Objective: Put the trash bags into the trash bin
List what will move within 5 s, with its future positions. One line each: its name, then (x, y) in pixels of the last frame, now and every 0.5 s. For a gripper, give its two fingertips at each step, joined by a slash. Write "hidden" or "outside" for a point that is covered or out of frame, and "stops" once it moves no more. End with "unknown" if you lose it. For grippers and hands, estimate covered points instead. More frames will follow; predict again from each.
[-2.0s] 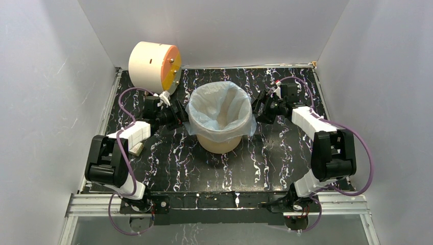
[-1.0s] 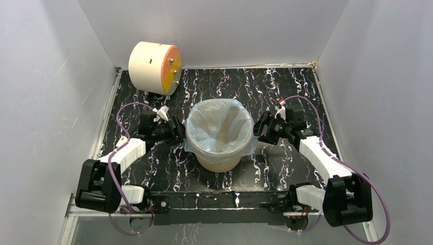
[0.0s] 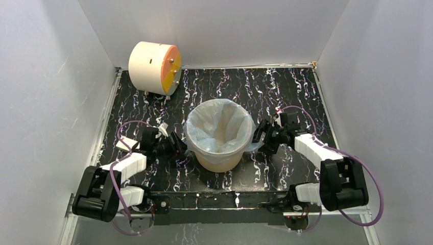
robot's left gripper: (185, 155)/(192, 150) (188, 155)/(193, 152) (189, 155)/(194, 153) (187, 155)/(193, 152) (185, 155)/(192, 152) (172, 150)/(186, 143) (163, 156)/(178, 145) (167, 152)/(182, 144) (173, 152)/(186, 144) (180, 154)/(192, 147) (182, 153)/(194, 147)
robot's right gripper: (247, 141)/(258, 149) (247, 144)/(258, 153) (251, 140)/(264, 148) (248, 152)/(253, 154) (246, 146)/(257, 152) (256, 134)/(270, 142) (252, 103)/(266, 107) (208, 121)/(225, 112) (209, 128)/(226, 117) (209, 141)/(225, 131) (208, 139)/(225, 130)

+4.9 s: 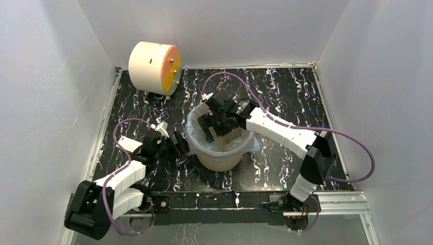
robot's right gripper: (208, 140)/(225, 131) (207, 140)/(223, 131) (213, 153)/(227, 143) (211, 150)/(225, 140) (212, 157)/(224, 150) (214, 154)/(228, 145) (212, 150)/(226, 140) (210, 146)/(225, 137) (208, 148)/(222, 139) (214, 156)/(226, 147) (213, 153)/(225, 142)

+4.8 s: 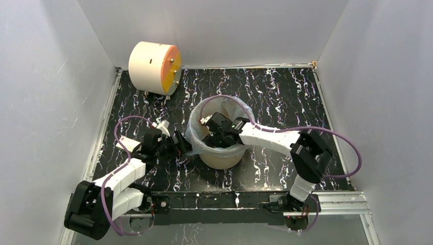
robot's left gripper: (182, 152)/(194, 147) (181, 152)/(194, 147) (174, 148)/(188, 141) (163, 140)/(178, 132) (173, 120)/(189, 119) (209, 113)/(222, 122) (219, 132)/(232, 144) (220, 142)/(233, 153) (216, 154)/(228, 164) (217, 155)/(228, 165) (218, 147)/(230, 158)
robot's right gripper: (215, 156)/(227, 146) (207, 139)/(221, 127) (220, 98)/(241, 88) (263, 115)/(278, 122) (247, 132)/(257, 141) (247, 136)/(257, 144) (248, 134)/(259, 143) (244, 135)/(253, 144) (241, 140)/(250, 150) (240, 143)/(248, 153) (240, 145)/(249, 155)

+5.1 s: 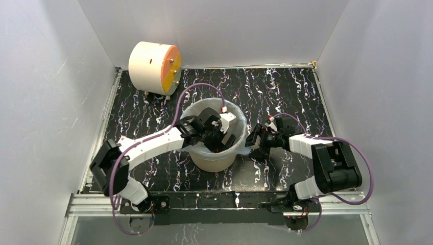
robot's left gripper: (217, 144)/(230, 156) (201, 113)/(220, 124) (145, 108)/(167, 103) (169, 147)/(183, 139) (174, 152)/(187, 143) stops
robot's right gripper: (240, 144)/(249, 154) (242, 141)/(251, 150) (246, 134)/(256, 143) (245, 134)/(255, 143) (248, 122)/(259, 128) (209, 123)/(219, 118) (210, 150)/(219, 141) (217, 166)/(225, 156) (215, 160)/(223, 149) (216, 163)/(223, 153) (224, 171)/(230, 161)

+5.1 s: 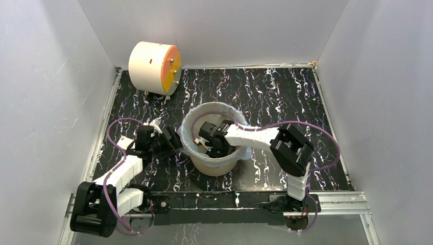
beige trash bin: (214, 139) (214, 139) (214, 139) (214, 139) (214, 139) (214, 138) (213, 129) (218, 124) (221, 122) stops
translucent blue trash bag: (215, 135) (215, 134) (215, 134) (215, 134) (215, 134) (215, 132) (213, 123) (218, 117) (221, 116) stops
robot's left gripper: (175, 151)/(187, 142) (176, 152)/(188, 143) (176, 153)/(188, 144) (177, 153)/(188, 144) (177, 153)/(189, 144) (179, 154)/(189, 145) (180, 148)/(189, 137) (184, 142)/(194, 132) (178, 141)/(191, 132) (161, 135)/(177, 125) (138, 120)/(159, 112)
robot's right gripper: (224, 171)/(230, 161) (224, 165)/(230, 154) (214, 153)/(222, 141) (232, 111)/(252, 101) (256, 137)/(271, 145) (244, 150)/(253, 160) (240, 143)/(245, 156) (249, 128)/(256, 140) (259, 128)/(270, 139) (268, 116)/(284, 123) (274, 106)/(292, 111)

